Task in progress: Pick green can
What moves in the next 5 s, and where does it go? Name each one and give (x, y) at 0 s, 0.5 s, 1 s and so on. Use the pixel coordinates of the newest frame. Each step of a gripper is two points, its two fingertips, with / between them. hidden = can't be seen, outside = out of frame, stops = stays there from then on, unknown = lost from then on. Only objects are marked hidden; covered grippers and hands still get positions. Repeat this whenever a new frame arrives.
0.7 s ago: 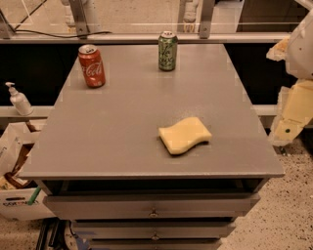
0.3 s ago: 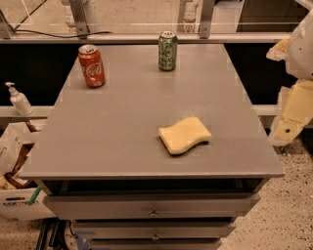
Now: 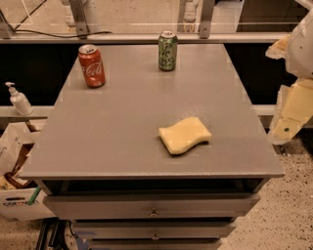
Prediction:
robot gripper: (274, 140)/(268, 54) (268, 135)/(263, 51) (257, 128)/(258, 48) (244, 120)/(254, 46) (226, 105)/(244, 40) (218, 101)/(238, 38) (202, 94)/(225, 38) (187, 86)/(213, 38) (181, 84)/(208, 38) (170, 78)/(199, 37) (162, 73)/(191, 38)

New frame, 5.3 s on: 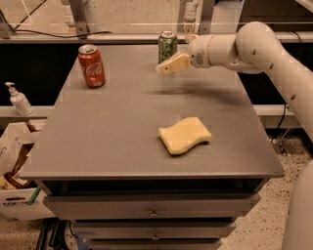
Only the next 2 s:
green can: (168, 51) (168, 51) (167, 50) (166, 41) (169, 21)
robot gripper: (157, 70)/(186, 38) (152, 61)/(179, 38) (151, 52)/(170, 37) (153, 39)/(163, 29) (155, 20)/(163, 11)

